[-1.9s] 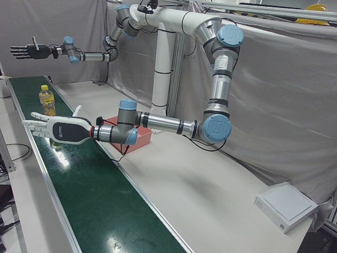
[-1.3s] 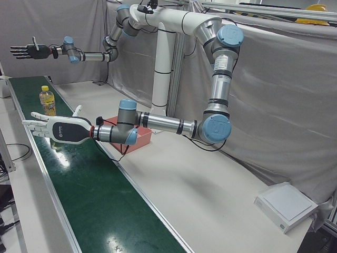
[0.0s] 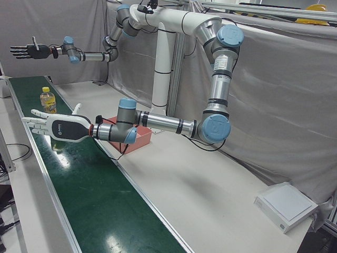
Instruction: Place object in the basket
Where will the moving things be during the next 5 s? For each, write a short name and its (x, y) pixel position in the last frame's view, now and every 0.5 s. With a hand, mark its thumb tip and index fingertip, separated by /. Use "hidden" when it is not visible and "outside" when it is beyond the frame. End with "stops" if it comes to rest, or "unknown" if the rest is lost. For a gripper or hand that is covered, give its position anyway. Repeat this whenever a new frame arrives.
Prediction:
yellow-capped drink bottle: (50, 107) (50, 108) (50, 108) (50, 109) (51, 110) (51, 110) (52, 111) (52, 112) (54, 111) (60, 109) (82, 101)
right robot hand: (79, 104)/(32, 111) (80, 104)/(32, 110) (81, 103)/(33, 108) (79, 102)/(32, 107) (75, 101)/(30, 106) (72, 100)/(28, 104) (71, 100)/(30, 103) (71, 99)/(33, 102) (66, 99)/(39, 101) (66, 98)/(49, 99) (88, 91)/(70, 91)

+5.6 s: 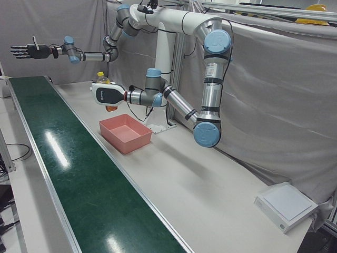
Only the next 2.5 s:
yellow-capped drink bottle: (106, 93) (116, 94) (119, 96) (115, 112) (117, 125) (122, 130)
right robot hand: (112, 83)/(93, 83) (121, 85)/(103, 86) (123, 87)/(106, 88) (126, 82)/(101, 89) (129, 81)/(99, 89) (130, 82)/(100, 89)

